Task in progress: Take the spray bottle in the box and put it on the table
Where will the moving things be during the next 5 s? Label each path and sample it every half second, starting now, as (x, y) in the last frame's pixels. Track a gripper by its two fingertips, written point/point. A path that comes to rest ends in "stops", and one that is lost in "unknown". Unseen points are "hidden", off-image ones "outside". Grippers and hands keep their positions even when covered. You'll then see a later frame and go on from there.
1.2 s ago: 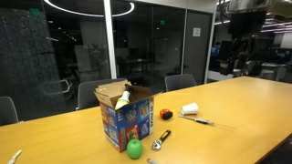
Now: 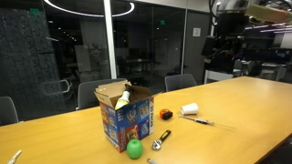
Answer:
spray bottle with yellow label: (123, 100) (123, 100) (123, 100) (123, 100) (123, 100) (123, 100) (124, 101) (124, 100) (130, 89) (136, 76) (157, 56)
gripper: (225, 67)/(208, 69) (187, 71)/(170, 69) (161, 75)/(145, 71) (140, 84)/(124, 77) (129, 96)/(114, 88) (129, 109)/(115, 102) (130, 111)/(116, 104) (128, 110)/(117, 105) (134, 103)/(124, 98) (141, 79)/(132, 75) (161, 56)/(150, 52)

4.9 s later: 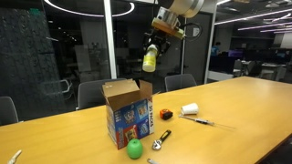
spray bottle with yellow label: (151, 56) (195, 57) (229, 87) (242, 114) (250, 126) (255, 130) (258, 132) stops
gripper: (156, 59)/(146, 55) (200, 57)/(187, 55) (236, 86)/(222, 86) (247, 113)/(233, 112) (257, 129)/(243, 126) (259, 131)/(246, 128) (259, 131)/(245, 128) (254, 117)/(236, 113) (240, 96)/(221, 96) (244, 75)/(221, 77) (251, 79)/(231, 80)

